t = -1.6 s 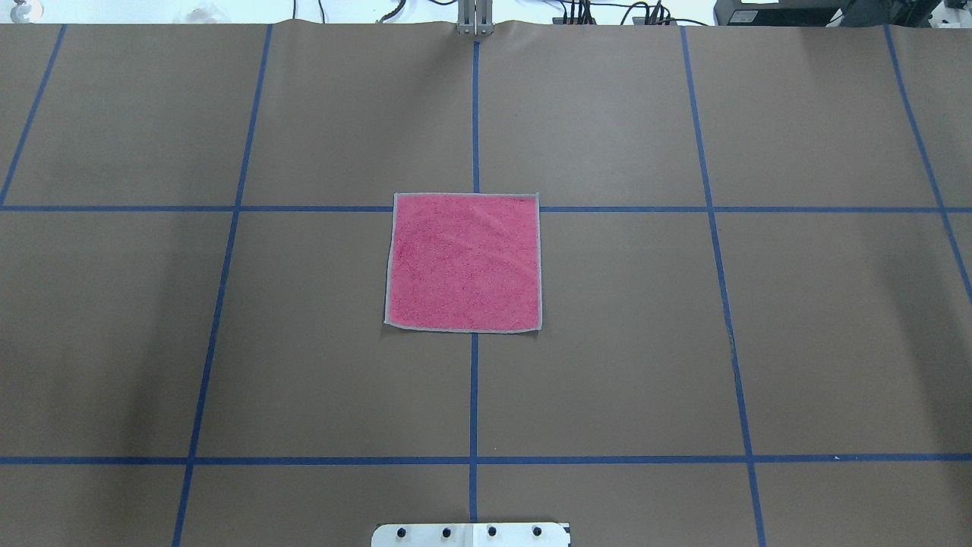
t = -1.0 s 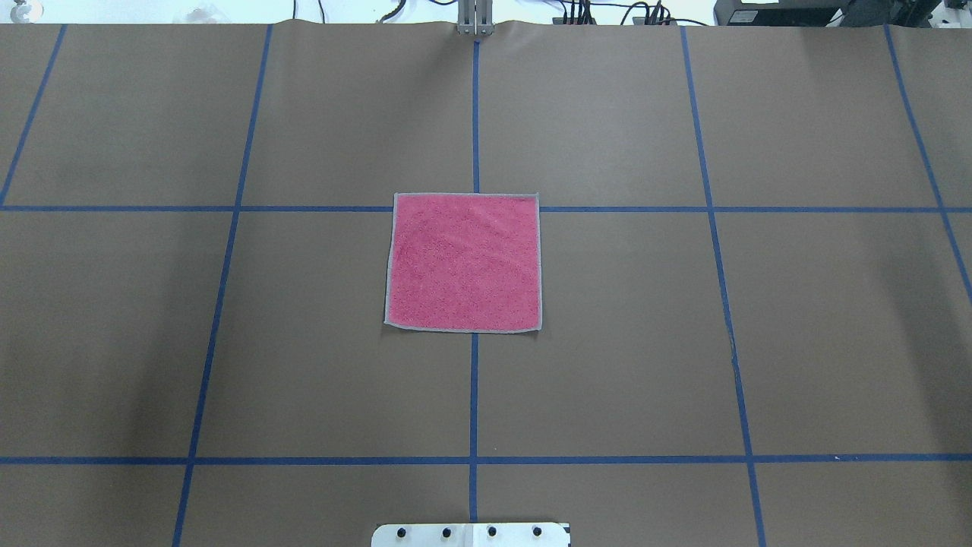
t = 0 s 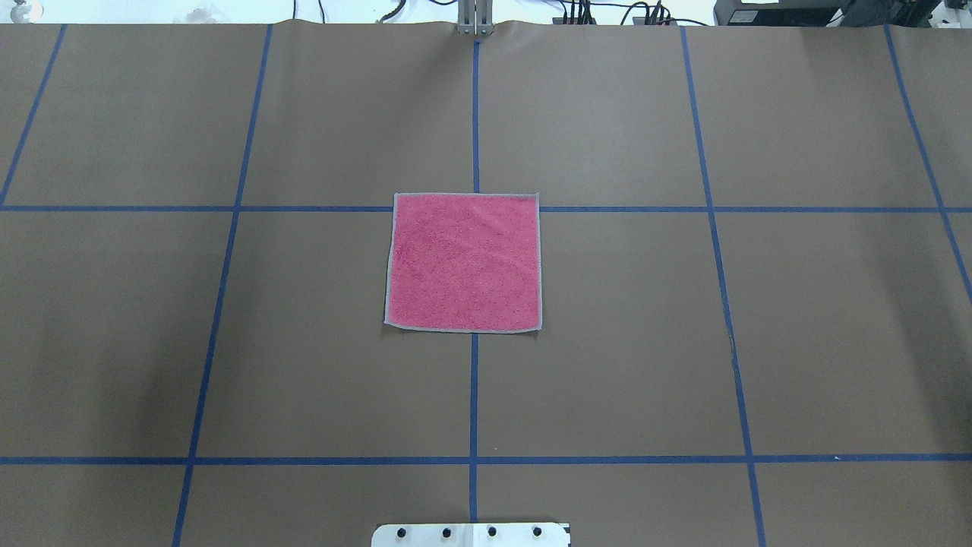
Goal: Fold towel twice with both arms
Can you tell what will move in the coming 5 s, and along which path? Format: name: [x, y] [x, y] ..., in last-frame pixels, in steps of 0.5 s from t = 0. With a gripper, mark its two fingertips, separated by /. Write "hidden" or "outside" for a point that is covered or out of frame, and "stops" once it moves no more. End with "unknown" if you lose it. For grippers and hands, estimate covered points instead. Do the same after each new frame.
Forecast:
robot's left gripper: outside outside outside [38, 184]/[85, 169] [145, 214]/[187, 186] [258, 257]/[297, 223] [319, 283]/[355, 246] [354, 294]/[393, 258] [368, 313]/[406, 282] [380, 320]/[404, 301] [383, 321]/[400, 308]
robot's right gripper: outside outside [944, 191]/outside [830, 172]/[878, 193] [743, 185]/[789, 220] [677, 224]/[718, 265] [623, 260]/[661, 302] [598, 268]/[636, 310] [594, 274]/[632, 315] stops

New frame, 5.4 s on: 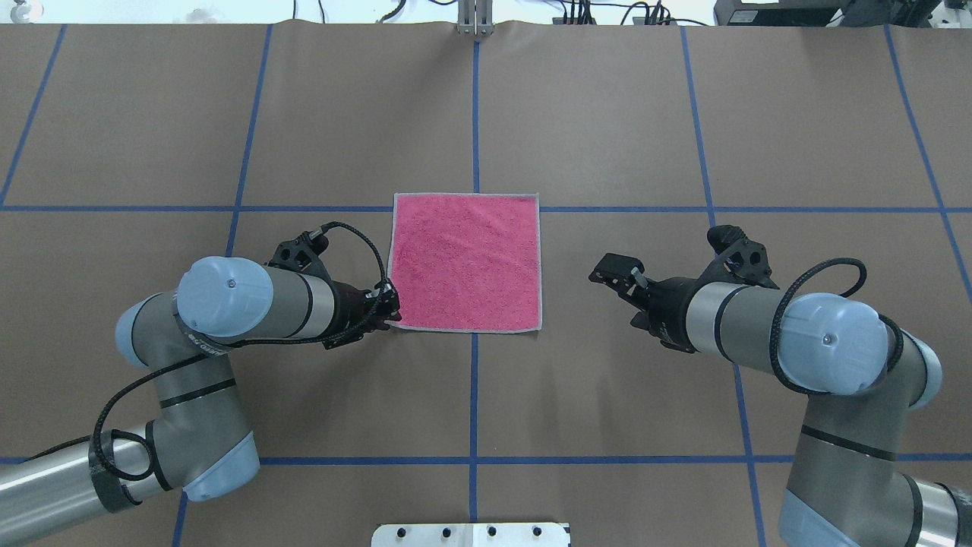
robot's right gripper: [595, 275]/[633, 317] [595, 277]/[634, 318] [567, 278]/[606, 318] [529, 282]/[566, 318] [527, 293]/[551, 318] [529, 305]/[555, 331] [526, 314]/[553, 341] [526, 320]/[543, 338] [531, 322]/[540, 332] [534, 323]/[542, 332] [537, 324]/[537, 324]

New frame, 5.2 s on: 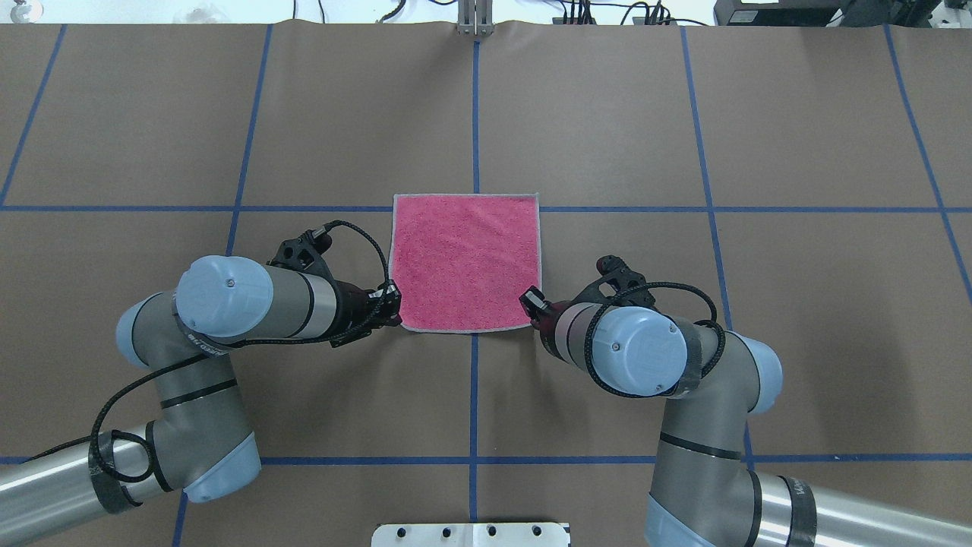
robot's left gripper: [397, 319]/[397, 319] [401, 320]/[402, 320] [393, 326]/[394, 325] [396, 309]/[396, 309] [412, 274]/[413, 274] [415, 259]/[415, 259] [409, 256]/[410, 256] [407, 254]/[408, 253] [413, 248]/[413, 248] [411, 242]/[411, 241] [396, 231]/[409, 220]
robot's right gripper: [538, 321]/[538, 322] [551, 321]/[551, 321] [556, 323]/[556, 323] [562, 297]/[562, 297] [567, 277]/[567, 277] [569, 259]/[569, 259] [560, 247]/[560, 247] [560, 240]/[560, 240] [560, 239]/[560, 239] [560, 239]/[560, 239] [552, 217]/[565, 230]

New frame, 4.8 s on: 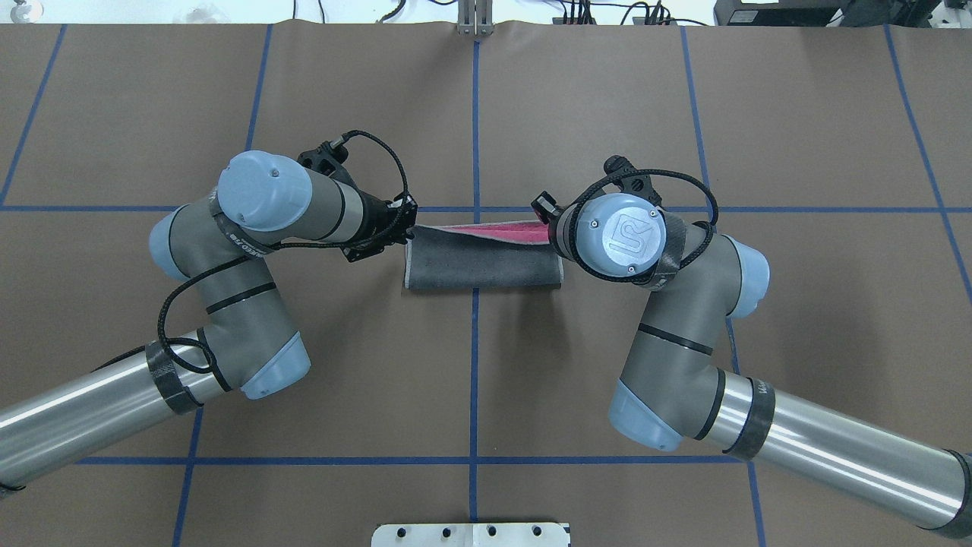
robot's left gripper: [406, 237]/[408, 235] [391, 228]/[414, 207] [387, 233]/[424, 201] [389, 255]/[431, 220] [394, 284]/[435, 253] [402, 284]/[429, 264] [403, 285]/[428, 266] [402, 286]/[427, 267] [401, 287]/[425, 269] [405, 284]/[421, 272] [405, 284]/[417, 275]
robot's right gripper: [556, 230]/[560, 233] [552, 204]/[572, 225] [555, 181]/[596, 215] [596, 165]/[647, 187] [634, 154]/[689, 168] [650, 152]/[705, 164] stops

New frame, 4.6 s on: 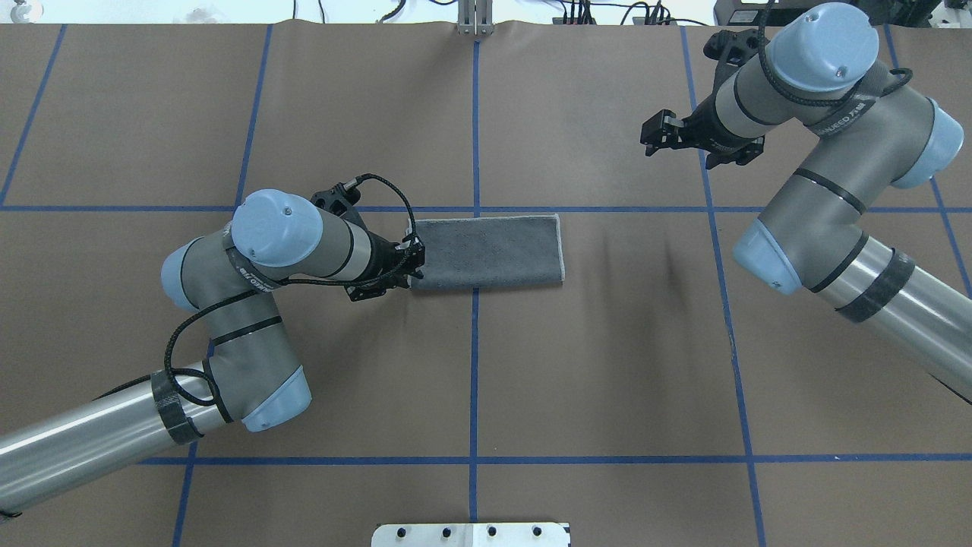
pink and grey towel: [486, 254] [485, 254] [485, 254] [485, 254] [486, 254] [487, 254] [489, 254] [495, 252] [506, 250] [518, 246] [528, 241]
robot's left gripper: [406, 283]/[420, 273] [404, 284]/[416, 275] [403, 285]/[415, 276] [404, 286]/[417, 277] [405, 285]/[417, 277] [409, 283]/[414, 279] [417, 279]/[418, 278] [433, 274]/[434, 274] [455, 266]/[455, 266] [494, 247]/[495, 246] [534, 231]/[535, 230]
robot's right gripper: [650, 152]/[705, 163] [649, 151]/[704, 163] [649, 151]/[704, 163] [650, 151]/[705, 163] [650, 151]/[705, 163] [650, 151]/[705, 163] [650, 151]/[705, 162] [651, 148]/[706, 160] [658, 143]/[713, 155] [677, 135]/[732, 146] [695, 128]/[751, 139]

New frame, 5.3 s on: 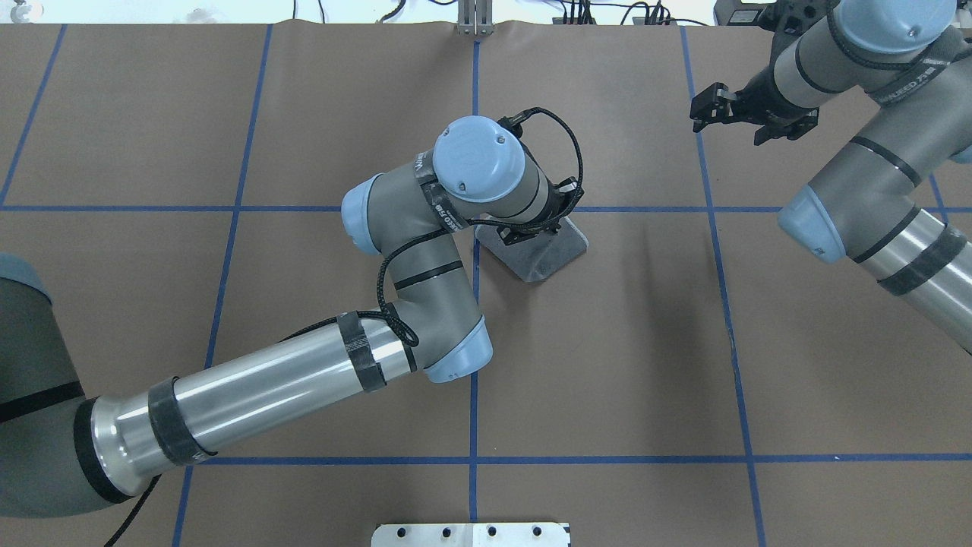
robot's left gripper: [554, 224]/[554, 224] [568, 225]/[569, 224] [574, 228]/[574, 227] [561, 235]/[593, 217] [510, 210]/[569, 191] [375, 178]/[438, 178] [196, 131]/[257, 148] [4, 114]/[64, 140] outside outside outside
robot's right gripper: [698, 128]/[754, 139] [699, 129]/[755, 140] [700, 130]/[756, 141] [701, 130]/[757, 141] [727, 118]/[784, 125] [809, 109]/[869, 105] [899, 120]/[959, 112] outside outside outside outside

